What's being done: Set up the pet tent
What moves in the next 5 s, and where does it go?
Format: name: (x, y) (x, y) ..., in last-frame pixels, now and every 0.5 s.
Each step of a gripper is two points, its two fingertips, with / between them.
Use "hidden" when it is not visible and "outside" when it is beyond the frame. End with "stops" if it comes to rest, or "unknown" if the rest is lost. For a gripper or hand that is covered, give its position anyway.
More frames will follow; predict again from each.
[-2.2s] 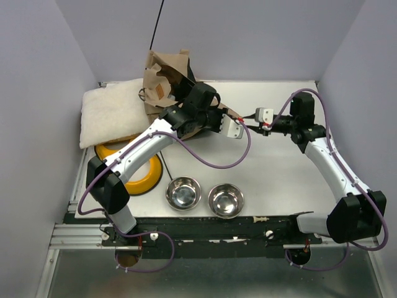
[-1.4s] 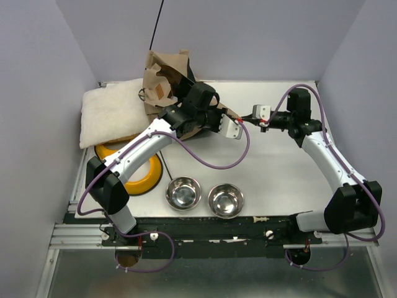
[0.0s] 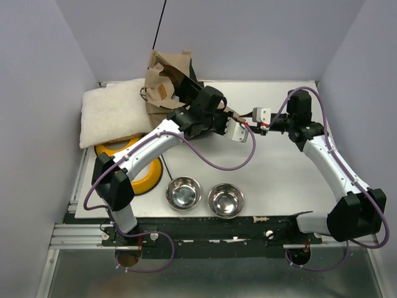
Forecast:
tan fabric pet tent: (182, 99) (186, 99) (197, 100) (218, 104) (231, 109) (235, 112) (235, 112) (235, 112) (235, 113) (238, 113) (237, 105)
thin black tent pole: (157, 78) (160, 76) (168, 75) (195, 75) (225, 78) (236, 79) (236, 79) (236, 78) (237, 77) (240, 77) (233, 76)
robot's left gripper: (227, 121)/(227, 121) (230, 123)/(230, 123) (197, 98)/(202, 117) (167, 104)/(180, 113) (179, 122)/(188, 129) (179, 129)/(187, 138) (190, 126)/(198, 135) (203, 115)/(206, 118) (204, 118)/(204, 118) (200, 112)/(200, 112) (198, 105)/(198, 105)
robot's right gripper: (239, 125)/(239, 117) (234, 122)/(234, 122) (247, 125)/(247, 125) (272, 139)/(272, 139) (269, 165)/(279, 149) (258, 146)/(267, 129) (231, 108)/(241, 93) (222, 101)/(229, 92) (229, 89)/(229, 89) (253, 75)/(253, 75) (266, 68)/(266, 68)

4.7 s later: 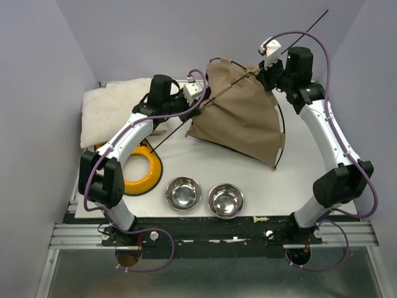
tan fabric pet tent: (241, 112) (235, 105) (232, 119) (238, 121) (245, 118) (245, 118) (245, 118) (245, 118) (245, 118) (246, 117) (261, 104)
thin black tent pole: (241, 78) (230, 77) (230, 84) (234, 87) (235, 86) (234, 87) (233, 88) (233, 88) (233, 88) (236, 87) (253, 72)
steel bowl: (226, 201) (225, 203) (219, 214) (216, 219) stops
robot's left gripper: (200, 112)/(200, 112) (188, 102)/(188, 102) (181, 101)/(181, 101) (213, 100)/(213, 100) (194, 96)/(202, 112) (153, 117)/(158, 127) (156, 128)/(157, 130) (157, 126)/(157, 126) (158, 125)/(159, 126) (163, 126)/(163, 126) (185, 120)/(185, 120)
robot's right gripper: (260, 75)/(260, 75) (257, 65)/(257, 65) (256, 85)/(256, 85) (269, 84)/(283, 74) (254, 92)/(263, 76) (254, 97)/(263, 80) (235, 94)/(240, 74) (217, 99)/(215, 80) (215, 104)/(213, 95) (215, 99)/(214, 96) (215, 99)/(214, 95)

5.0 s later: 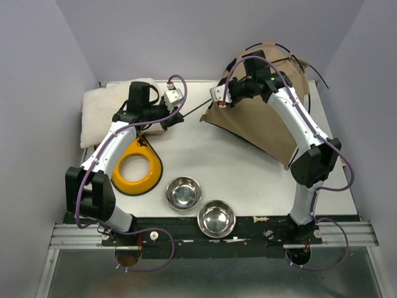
tan fabric pet tent: (262, 103) (284, 99) (285, 104) (286, 105) (290, 103) (295, 102) stops
thin black tent pole: (254, 71) (284, 68) (288, 73) (290, 74) (293, 75) (297, 77) (299, 78) (301, 80) (303, 83) stops
robot's left gripper: (186, 119)/(186, 119) (203, 105)/(203, 105) (212, 103)/(212, 103) (213, 104)/(213, 104) (190, 102)/(199, 118) (225, 93)/(231, 110) (232, 87)/(236, 97) (240, 95)/(240, 95) (233, 98)/(233, 98) stops
robot's right gripper: (214, 99)/(213, 95) (210, 107)/(208, 99) (211, 103)/(210, 98) (212, 101)/(212, 101) (219, 94)/(219, 94) (232, 85)/(232, 85) (234, 88)/(234, 88) (238, 90)/(238, 90) (255, 93)/(255, 93) (255, 94)/(255, 94) (250, 95)/(250, 95)

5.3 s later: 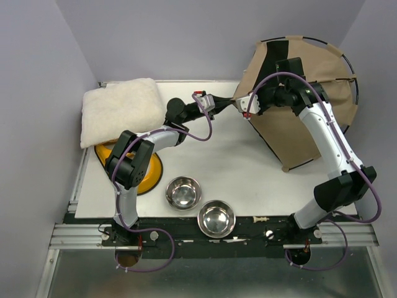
tan fabric pet tent: (297, 101) (296, 101) (295, 101) (295, 102) (295, 102) (293, 103) (294, 103) (295, 102) (295, 102) (290, 103) (289, 103)
thin black tent pole: (303, 84) (301, 83) (300, 82) (299, 82) (299, 83) (297, 83) (298, 83) (300, 83) (299, 82) (293, 81) (293, 82)
robot's left gripper: (234, 100)/(234, 100) (235, 101)/(235, 101) (236, 101)/(236, 102) (240, 99)/(241, 101) (240, 103)/(240, 103) (237, 104)/(237, 104) (231, 102)/(233, 107) (237, 103)/(238, 105) (241, 103)/(241, 103) (231, 109)/(231, 109) (229, 101)/(231, 108)
robot's right gripper: (249, 95)/(249, 95) (245, 97)/(245, 97) (243, 98)/(243, 98) (239, 101)/(239, 101) (240, 102)/(240, 102) (240, 103)/(240, 103) (242, 101)/(242, 101) (241, 101)/(241, 101) (243, 100)/(243, 99) (257, 96)/(256, 92) (258, 93)/(258, 93)

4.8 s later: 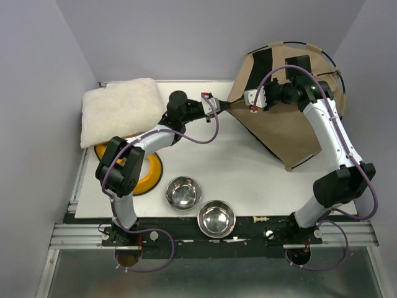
tan fabric pet tent: (288, 103) (289, 104) (286, 107) (271, 108) (262, 111) (260, 111) (257, 112) (254, 112) (251, 111) stops
thin black tent pole: (292, 81) (293, 83) (290, 83) (282, 81) (273, 81) (272, 81) (269, 81) (266, 79) (264, 76) (262, 73) (262, 73)
robot's left gripper: (230, 105)/(230, 106) (240, 95)/(242, 102) (246, 100)/(247, 102) (229, 105)/(229, 105) (222, 111)/(222, 111) (217, 111)/(217, 111) (214, 112)/(214, 112) (214, 112)/(214, 112) (208, 108)/(208, 108) (204, 78)/(212, 90) (191, 72)/(203, 86)
robot's right gripper: (256, 93)/(256, 93) (255, 97)/(255, 97) (250, 98)/(250, 98) (255, 90)/(256, 78) (280, 64)/(288, 53) (297, 70)/(304, 64) (291, 73)/(302, 66) (291, 76)/(299, 71) (297, 79)/(297, 79) (296, 80)/(296, 80) (297, 66)/(310, 62)

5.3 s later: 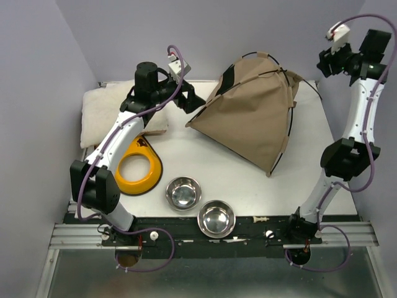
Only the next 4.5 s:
tan fabric pet tent: (248, 112) (248, 112) (246, 96) (245, 94) (247, 104) (247, 105) (244, 102) (242, 100) (240, 99) (238, 97)
thin black tent pole: (262, 73) (262, 73) (281, 65) (291, 76) (288, 102) (288, 104) (282, 104) (278, 103) (274, 100) (270, 98)
robot's left gripper: (194, 87)/(205, 101) (193, 93)/(204, 106) (191, 94)/(202, 108) (185, 83)/(199, 94) (195, 85)/(208, 98) (213, 100)/(222, 116) (214, 110)/(223, 125) (215, 109)/(223, 123) (213, 115)/(222, 130) (212, 117)/(221, 132)
robot's right gripper: (316, 65)/(328, 56) (292, 82)/(299, 70) (293, 78)/(293, 78) (302, 80)/(302, 80) (277, 105)/(289, 98) (316, 144)/(330, 137) (309, 159)/(309, 159) (279, 135)/(285, 127) (294, 161)/(304, 150) (287, 151)/(287, 151)

